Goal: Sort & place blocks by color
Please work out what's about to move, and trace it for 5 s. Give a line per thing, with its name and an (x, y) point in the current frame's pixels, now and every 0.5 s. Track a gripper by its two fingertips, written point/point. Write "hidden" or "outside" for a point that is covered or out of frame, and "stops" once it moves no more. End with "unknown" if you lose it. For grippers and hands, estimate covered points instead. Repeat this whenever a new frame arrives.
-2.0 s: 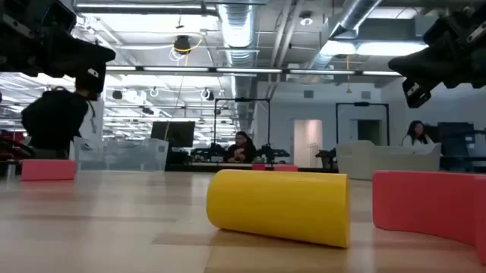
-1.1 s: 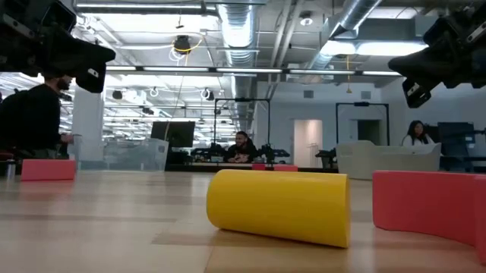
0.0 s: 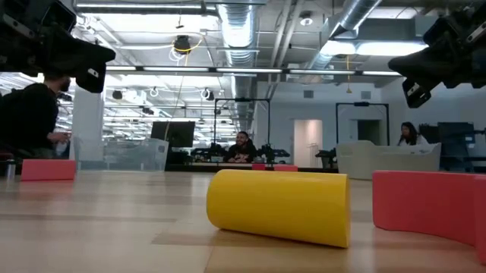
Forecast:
robot's right gripper: (390, 65)/(388, 68) (390, 65)/(388, 68) (390, 65)/(388, 68) (390, 65)/(388, 68) (390, 65)/(388, 68) (390, 65)/(388, 68) (388, 67)/(386, 69) (383, 67)/(381, 69) (377, 50)/(376, 52) (363, 29)/(362, 31) (321, 58)/(321, 60)

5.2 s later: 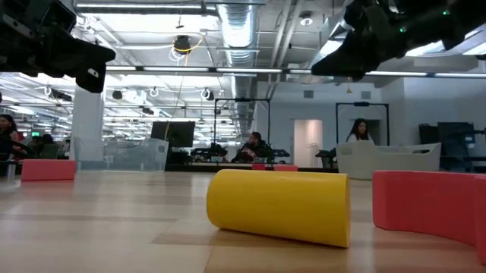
small red block: (286, 177) (286, 177) (286, 177) (286, 177) (286, 176) (288, 153) (294, 79) (410, 15) hidden hidden hidden
robot's right gripper: (310, 70)/(310, 73) (284, 95)/(287, 107) (279, 139)/(279, 143) (281, 173)/(288, 175) (280, 188)/(287, 186) (279, 168)/(281, 169) (287, 77)/(288, 86) outside/(378, 4) outside outside outside

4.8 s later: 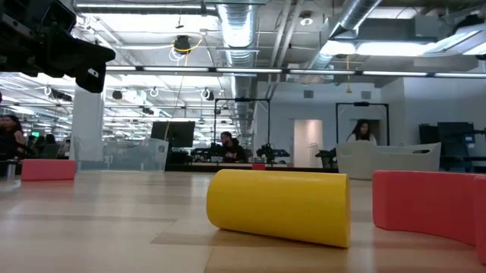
robot's left gripper: (111, 55)/(111, 55) (111, 56)/(111, 56) (111, 55)/(111, 55) (111, 55)/(111, 55) (111, 56)/(111, 56) (111, 55)/(111, 55) (111, 56)/(111, 56) (111, 55)/(111, 55) (111, 56)/(111, 56) (111, 55)/(111, 55) (124, 44)/(124, 44)
robot's right gripper: outside outside outside outside (469, 5)/(437, 32) (356, 2)/(345, 22) (350, 51)/(344, 59) (379, 119)/(372, 120) (334, 72)/(331, 78) (322, 58)/(318, 67) outside/(307, 15)

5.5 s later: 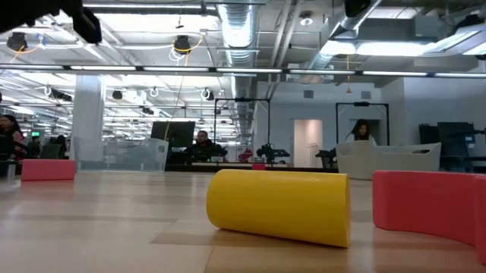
flat red block: hidden hidden hidden hidden hidden hidden hidden hidden hidden (14, 112) (128, 37)
robot's left gripper: outside outside (178, 30)/(177, 26) (102, 104)/(85, 86) outside outside outside outside outside outside (146, 33)/(149, 26)
robot's right gripper: outside outside outside/(345, 8) outside/(345, 9) outside/(346, 9) outside/(350, 7) outside/(349, 7) outside/(351, 7) outside/(350, 7) outside/(348, 8) outside/(347, 9)

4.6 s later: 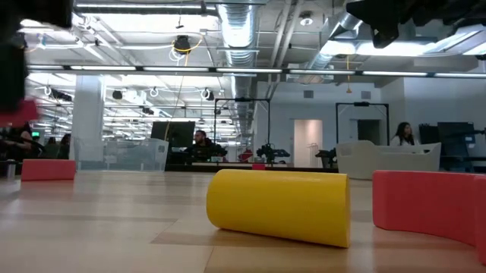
flat red block: (14, 112) (136, 34) (157, 51) (146, 102) (136, 139) (128, 168) stops
robot's left gripper: (34, 116)/(31, 109) (152, 28)/(155, 22) (167, 41)/(171, 38) (149, 111)/(154, 110) (138, 156)/(143, 156) (132, 165)/(144, 164) (135, 141)/(148, 141) (147, 93)/(158, 88) (168, 42)/(176, 31) (180, 13)/outside (173, 27)/(173, 5)
robot's right gripper: outside/(348, 7) outside/(347, 9) outside/(341, 15) outside/(343, 15) outside/(344, 17) outside/(344, 19) outside/(344, 20) (357, 0)/(343, 22) (347, 9)/(336, 29) (348, 12)/(337, 33) (334, 43)/(332, 59)

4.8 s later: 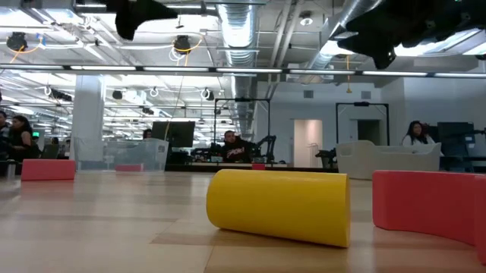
robot's left gripper: (178, 14)/outside (167, 35)/(166, 14) (167, 30)/(165, 8) (167, 36)/(163, 12) (163, 32)/(157, 5) (169, 39)/(166, 13) (173, 40)/(170, 15) (173, 40)/(170, 13) (188, 36)/(189, 12) outside outside
robot's right gripper: (345, 28)/(337, 46) (325, 65)/(327, 78) (303, 98)/(308, 107) (298, 92)/(301, 103) (282, 92)/(285, 105) (272, 75)/(276, 90) (270, 55)/(273, 74) (267, 58)/(273, 83) (263, 52)/(272, 85) (242, 68)/(263, 95) (206, 144)/(241, 155)

